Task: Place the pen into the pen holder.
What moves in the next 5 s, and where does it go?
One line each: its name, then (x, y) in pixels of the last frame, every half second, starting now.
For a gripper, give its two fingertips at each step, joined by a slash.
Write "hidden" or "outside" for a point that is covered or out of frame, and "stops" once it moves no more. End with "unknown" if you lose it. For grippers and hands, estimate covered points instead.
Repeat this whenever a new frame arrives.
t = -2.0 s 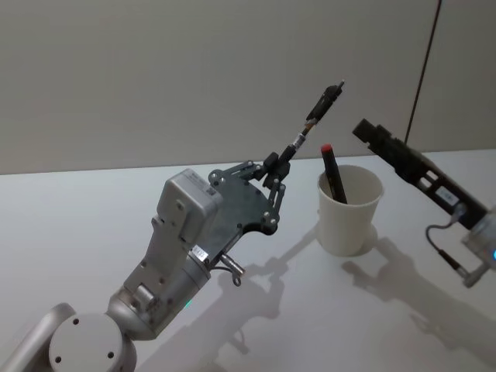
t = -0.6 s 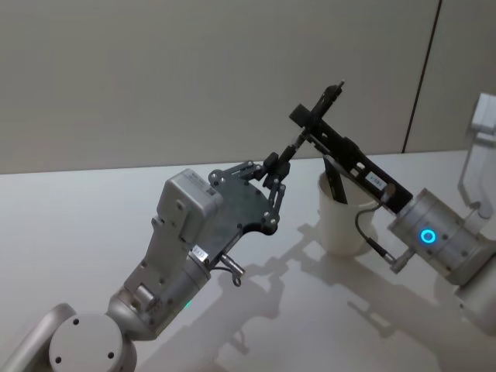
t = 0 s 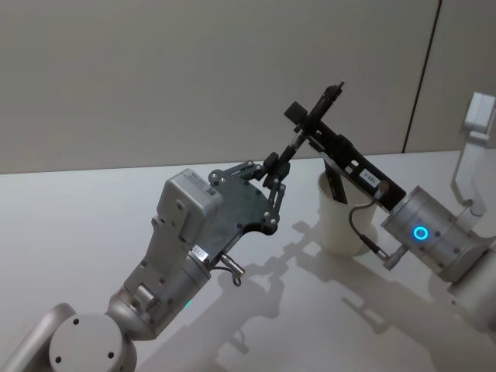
black ballpoint pen: (305, 133) (305, 134) (305, 134) (305, 135) (305, 135) (305, 134) (332, 103) (369, 68) (389, 65) (405, 72) (408, 99)
robot's left gripper: (276, 160)/(283, 166) (276, 160)/(283, 166) (276, 160)/(283, 166) (276, 160)/(283, 166) (272, 154)/(290, 168) (261, 145)/(303, 176) (256, 142)/(308, 181) stops
robot's right gripper: (291, 108)/(301, 123) (292, 110)/(298, 119) (295, 115)/(297, 117) (296, 115)/(297, 117) (296, 116)/(298, 118) (296, 114)/(298, 117) (322, 83)/(324, 85) (356, 51)/(360, 51) (376, 46)/(382, 44) (388, 59)/(396, 55) (396, 85)/(404, 79)

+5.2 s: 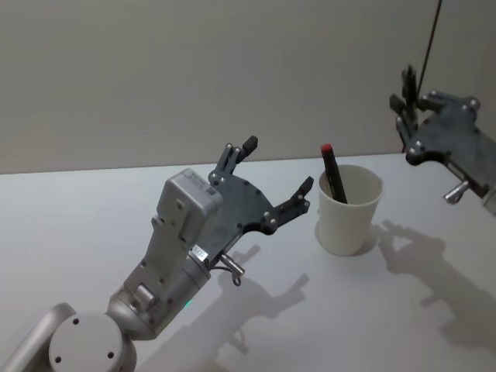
black ballpoint pen: (408, 111) (395, 131) (387, 137) (377, 141) (368, 144) (359, 148) (345, 188) (340, 190) stops
robot's left gripper: (256, 142)/(307, 181) (256, 142)/(308, 181) (256, 142)/(307, 181) (256, 142)/(308, 181) (256, 142)/(308, 181) (256, 142)/(308, 181) (256, 142)/(308, 181) (256, 142)/(308, 181) (256, 142)/(307, 181) (235, 136)/(286, 168) (207, 131)/(256, 156)
robot's right gripper: (394, 98)/(402, 91) (380, 120)/(387, 113) (371, 124)/(378, 118) (367, 126)/(374, 120) (356, 124)/(363, 118) (344, 137)/(351, 131) (332, 146)/(352, 130) (329, 150)/(369, 118) (403, 142)/(457, 108) (395, 152)/(448, 126) (382, 171)/(435, 154)

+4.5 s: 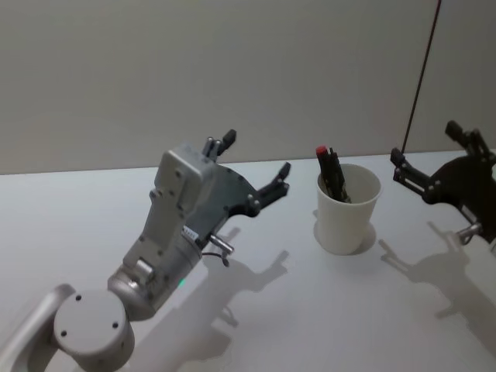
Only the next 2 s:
robot's left gripper: (235, 136)/(286, 168) (207, 131)/(256, 156) stops
robot's right gripper: (395, 152)/(448, 126) (382, 171)/(435, 154) stops

